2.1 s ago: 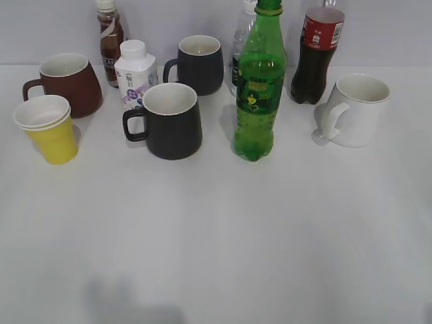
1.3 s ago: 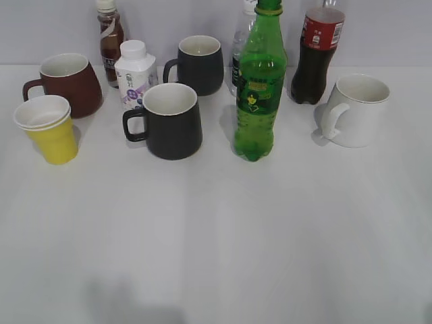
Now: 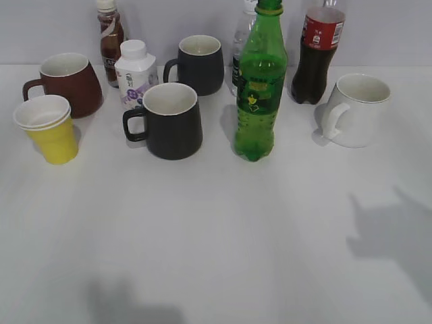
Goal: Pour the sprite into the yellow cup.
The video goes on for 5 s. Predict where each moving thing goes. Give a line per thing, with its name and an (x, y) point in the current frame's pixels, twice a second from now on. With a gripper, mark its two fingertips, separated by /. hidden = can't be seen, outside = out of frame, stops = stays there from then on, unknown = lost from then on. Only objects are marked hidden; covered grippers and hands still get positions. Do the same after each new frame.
yellow paper cup: (49, 128) (49, 128) (49, 128) (49, 128) (50, 126) (55, 119) (58, 111) (51, 138) (67, 182) (82, 179) (110, 167)
robot's left gripper: outside outside outside outside/(15, 152) (33, 152)/(72, 156) (52, 109)/(87, 114) (64, 109)/(84, 112) (58, 135)/(76, 139) (85, 183)/(99, 195) (102, 169)/(117, 184) (132, 159)/(147, 179)
robot's right gripper: outside (380, 127)/(420, 110) (351, 114)/(390, 101) (345, 118)/(382, 105) (345, 110)/(383, 97) (345, 109)/(383, 96) (346, 106)/(382, 94) (324, 103)/(361, 87) (256, 116)/(292, 96) (238, 109)/(272, 95) (228, 107)/(260, 94)

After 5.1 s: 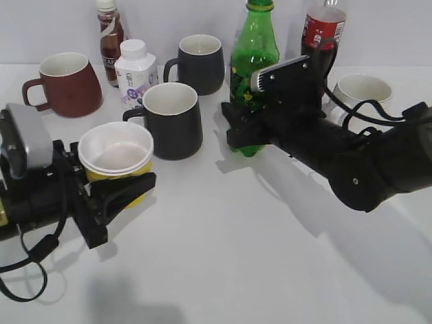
yellow paper cup: (118, 164) (143, 165) (142, 163) (149, 142) (159, 142) (163, 145) (163, 145) (161, 148) (154, 155) (153, 159) (155, 162)
green Sprite bottle: (254, 80) (257, 78) (246, 51) (233, 58) (229, 71) (228, 78) (230, 83) stops
robot's left gripper: (138, 156)/(153, 177) (158, 160)/(173, 181) (157, 156)/(172, 176) (167, 132)/(182, 150) (181, 141)/(195, 161) (181, 141)/(195, 160) (181, 140)/(195, 160) (180, 144)/(194, 164) (169, 150)/(184, 169) (171, 152)/(185, 173) (173, 156)/(187, 178)
robot's right gripper: (228, 109)/(257, 98) (236, 105)/(256, 96) (239, 68)/(258, 49) (234, 83)/(247, 57) (234, 85)/(242, 58) (239, 84)/(245, 57) (242, 90)/(245, 64) (247, 88)/(250, 62) (248, 87)/(250, 61) (248, 82)/(249, 56) (248, 80)/(248, 55)

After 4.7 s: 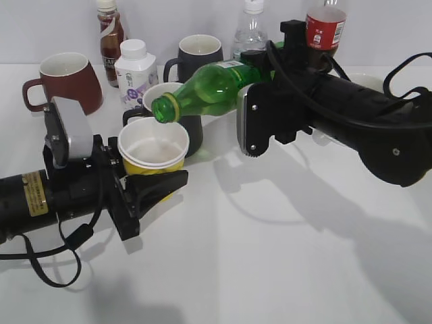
yellow paper cup: (154, 160) (156, 164) (157, 166) (158, 167) (158, 167) (158, 167) (157, 166) (150, 154) (122, 114) (86, 93) (64, 95)
green Sprite bottle: (229, 83) (229, 85) (229, 86) (229, 86) (229, 86) (229, 86) (230, 82) (228, 73) (232, 49) (245, 47) (264, 46)
robot's left gripper: (172, 154)/(186, 175) (175, 158)/(188, 181) (175, 160)/(188, 183) (176, 161)/(189, 184) (176, 161)/(189, 184) (176, 161)/(189, 184) (176, 161)/(188, 185) (168, 150)/(183, 171) (131, 101)/(152, 113) (97, 87)/(122, 94) (64, 90)/(92, 94)
robot's right gripper: (248, 80)/(248, 55) (249, 80)/(248, 55) (249, 80)/(247, 55) (249, 79)/(247, 54) (249, 79)/(247, 54) (249, 78)/(247, 54) (249, 77)/(248, 52) (238, 91)/(245, 65) (219, 81)/(237, 63) (224, 80)/(243, 67) (245, 68)/(267, 61)

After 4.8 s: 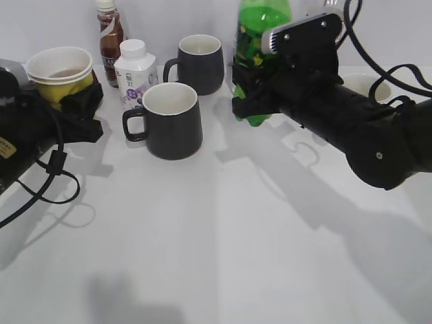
yellow paper cup: (65, 85) (61, 116) (74, 120) (81, 121) stops
green Sprite bottle: (262, 44) (269, 50) (269, 50) (268, 50) (265, 59) (258, 75) stops
robot's left gripper: (71, 84)/(98, 88) (64, 116)/(88, 119) (85, 119)/(108, 123) (83, 123)/(114, 128) (65, 134)/(101, 140) (55, 149)/(92, 156) (53, 142)/(86, 148) outside/(15, 161) outside stops
robot's right gripper: (240, 70)/(261, 62) (247, 74)/(269, 67) (247, 74)/(269, 67) (247, 74)/(269, 67) (244, 87)/(265, 80) (237, 102)/(256, 95) (236, 111)/(269, 100) (257, 144)/(292, 133) (332, 231)/(372, 212) outside outside

